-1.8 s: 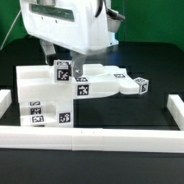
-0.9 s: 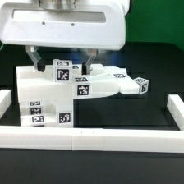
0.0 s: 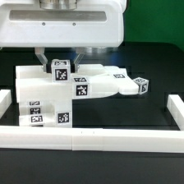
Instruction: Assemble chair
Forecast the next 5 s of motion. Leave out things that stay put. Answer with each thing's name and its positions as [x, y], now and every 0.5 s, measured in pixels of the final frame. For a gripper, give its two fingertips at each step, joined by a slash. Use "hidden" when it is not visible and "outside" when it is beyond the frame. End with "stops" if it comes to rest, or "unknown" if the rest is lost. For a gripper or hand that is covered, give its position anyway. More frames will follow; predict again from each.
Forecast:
white cube nut with markers: [61, 71] [59, 72] [59, 72] [60, 72] [60, 72] [60, 72] [60, 72] [60, 72] [57, 72] [55, 72] [52, 73]
white chair assembly: [71, 93] [70, 93] [70, 93] [70, 93] [70, 93] [70, 93] [70, 93] [70, 93] [67, 94] [65, 94] [64, 94]
gripper: [53, 72]/[69, 72] [53, 71]/[68, 73] [56, 71]/[67, 74] [51, 69]/[77, 76] [45, 70]/[80, 74] [41, 72]/[79, 72] [38, 73]/[76, 70] [35, 74]/[69, 69] [44, 72]/[60, 70] [44, 72]/[61, 71] [46, 71]/[62, 73]

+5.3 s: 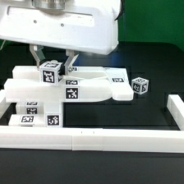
gripper: [47, 71]/[62, 73] [50, 70]/[62, 74] [56, 70]/[63, 75] [51, 68]/[70, 77] [45, 69]/[75, 76] [40, 71]/[77, 74] [36, 72]/[75, 72] [33, 73]/[70, 70] [43, 72]/[59, 71] [43, 71]/[60, 72] [45, 71]/[60, 73]

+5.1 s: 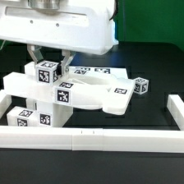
gripper: [45, 71]/[59, 73] [38, 69]/[67, 75] [58, 53]/[90, 58] [72, 47]/[104, 52] [88, 43]/[118, 46] [109, 53]/[137, 57] [103, 57]/[134, 60] [123, 65]/[151, 69] [124, 65]/[151, 69] [133, 72]/[157, 78] [128, 79]/[151, 86]

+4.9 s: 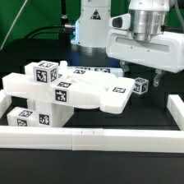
white cube nut with markers: [140, 86] [140, 86] [139, 84] [133, 66] [127, 57] [115, 57] [103, 54] [82, 49] [70, 50] [61, 52] [60, 52]
gripper: [130, 78]/[153, 85] [128, 84]/[146, 89] [132, 85]/[142, 87] [127, 66]/[138, 68] [125, 59]/[137, 61] [102, 56]/[115, 57] [99, 56]/[113, 57] [71, 48]/[85, 49] [59, 51]/[74, 53] [54, 53]/[68, 54] [51, 54]/[65, 55]

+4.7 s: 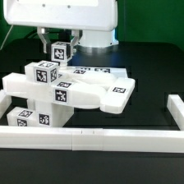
white cube nut with markers: [61, 52] [59, 53] [59, 53] [60, 53] [61, 52] [60, 52] [61, 53] [61, 54] [60, 56] [58, 57] [55, 57]
gripper: [52, 53]/[67, 54] [51, 54]/[65, 55] [51, 54]/[66, 55] [51, 54]/[66, 55] [54, 53]/[68, 55] [51, 54]/[65, 55] [51, 54]/[66, 56] [55, 56]/[69, 57] [52, 57]/[67, 59] [45, 58]/[59, 60] [38, 57]/[68, 61]

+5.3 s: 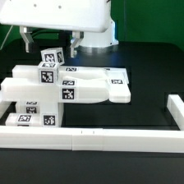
gripper: [35, 51]/[68, 55] [40, 50]/[72, 52] [39, 52]/[71, 54] [42, 56]/[61, 58] [44, 56]/[58, 58] [43, 55]/[53, 58] [46, 55]/[51, 59] [46, 56]/[46, 60] [47, 55]/[46, 61] [43, 53]/[52, 62] [42, 55]/[64, 62]

